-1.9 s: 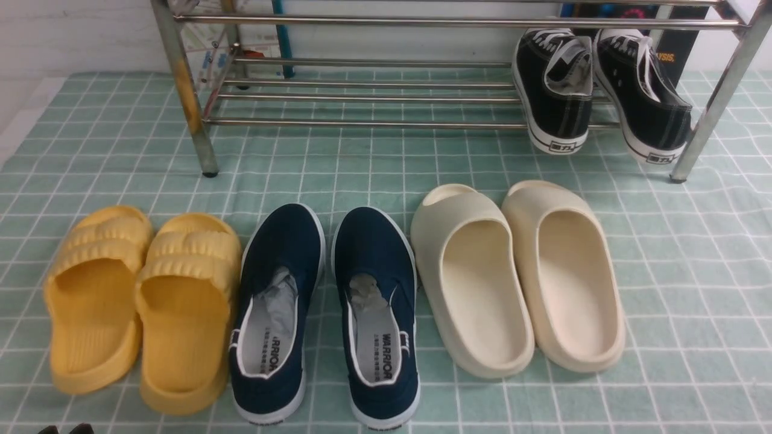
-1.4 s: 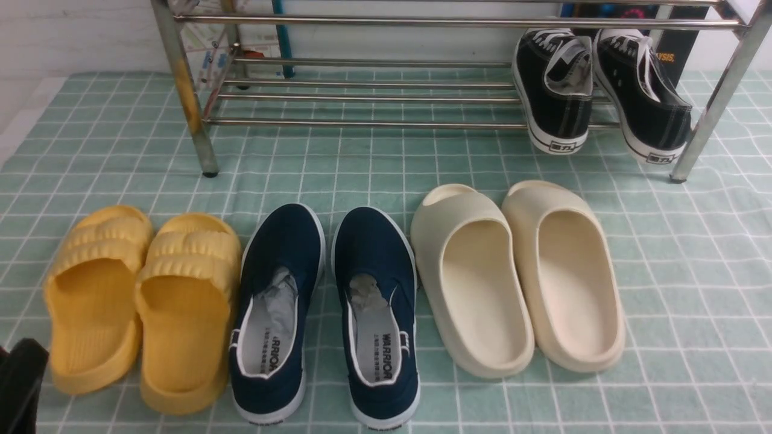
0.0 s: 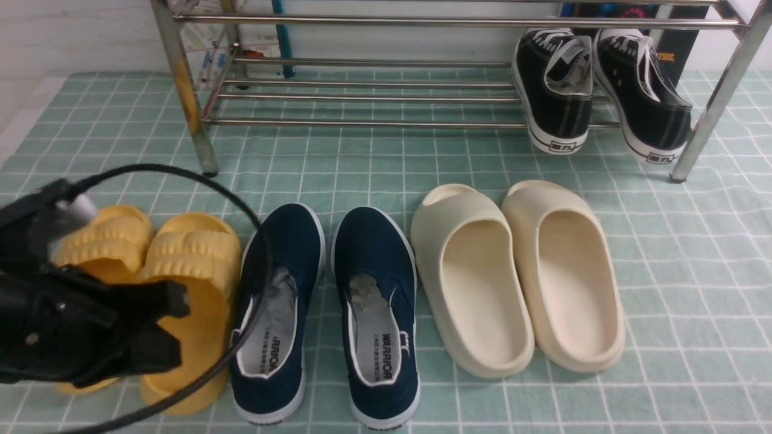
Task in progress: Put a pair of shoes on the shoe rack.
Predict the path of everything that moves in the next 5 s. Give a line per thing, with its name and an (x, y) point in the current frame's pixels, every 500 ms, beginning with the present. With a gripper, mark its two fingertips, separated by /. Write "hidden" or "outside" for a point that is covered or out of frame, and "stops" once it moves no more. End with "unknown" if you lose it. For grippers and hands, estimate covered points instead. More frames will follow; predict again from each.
navy slip-on shoe: (277, 313) (277, 314) (277, 314) (279, 283) (312, 159) (320, 97) (319, 92) stops
robot's left gripper: (169, 350)/(169, 350) (257, 311)/(262, 310) (235, 331)/(267, 327) (247, 316)/(249, 316) (283, 170)/(285, 170) (300, 113)/(302, 113) (304, 92)/(305, 92) (296, 87)/(312, 84) (287, 82)/(314, 78) (287, 67)/(316, 63) (280, 104)/(306, 101)

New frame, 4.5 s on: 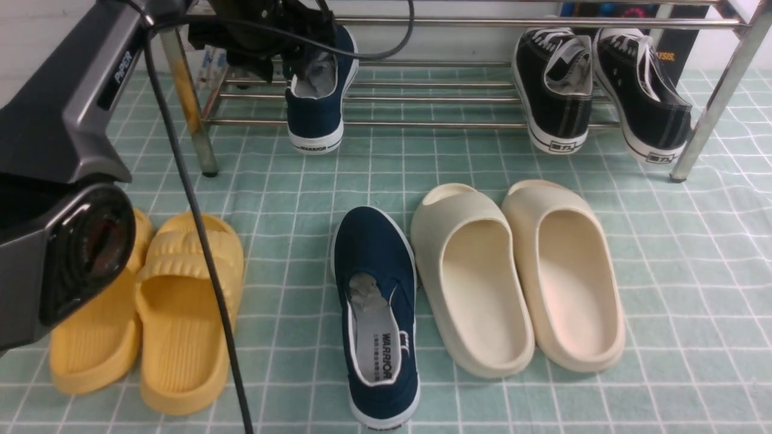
navy slip-on shoe: (376, 316) (376, 316) (377, 316) (378, 317) (379, 289) (380, 150) (397, 109) (400, 91) stops
robot's left gripper: (287, 67)/(316, 63) (280, 104)/(306, 101) (309, 252)/(332, 243) (344, 310)/(370, 310) (354, 340)/(358, 341) (349, 159)/(350, 159) (387, 127)/(388, 127) (389, 100)/(389, 100) (387, 96)/(390, 96) (375, 83)/(408, 76) (382, 69)/(389, 68)

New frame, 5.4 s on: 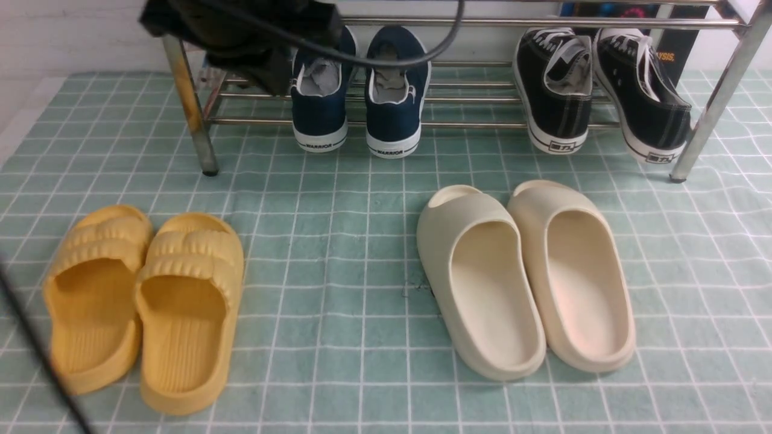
robot's left gripper: (280, 86)/(280, 86) (80, 136)/(80, 136) (62, 367)/(62, 367) (96, 421)/(96, 421) (87, 429)/(87, 429) outside outside stops

